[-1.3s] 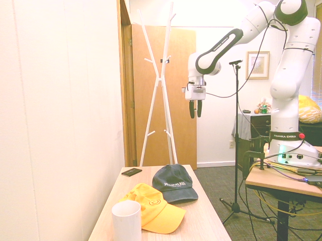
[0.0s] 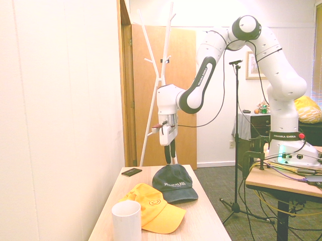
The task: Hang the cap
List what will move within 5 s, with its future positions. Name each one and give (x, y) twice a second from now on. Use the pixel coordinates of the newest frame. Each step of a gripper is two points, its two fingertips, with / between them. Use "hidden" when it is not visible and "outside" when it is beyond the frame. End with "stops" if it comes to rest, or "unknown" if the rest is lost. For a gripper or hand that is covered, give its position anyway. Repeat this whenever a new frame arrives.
dark teal baseball cap: (174, 183) (174, 183) (174, 183) (174, 183) (175, 171) (168, 138) (166, 108) (164, 67) (164, 53) (163, 68) (163, 72)
robot gripper: (169, 164)/(174, 158) (169, 166)/(172, 161) (169, 168)/(171, 165) (169, 171)/(170, 169) (172, 155)/(172, 153) (169, 125)/(169, 124) (168, 98)/(168, 97) (166, 57)/(167, 56) (166, 45)/(166, 44) (163, 59)/(164, 57) (161, 65)/(164, 58)

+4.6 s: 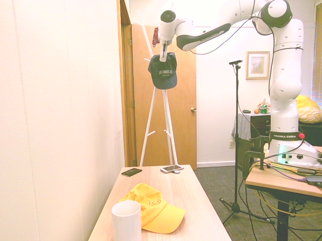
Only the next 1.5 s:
dark teal baseball cap: (163, 71) (163, 72) (164, 74) (168, 76)
robot gripper: (163, 62)/(164, 60) (161, 66)/(164, 58) (160, 69)/(165, 56) (157, 66)/(164, 57)

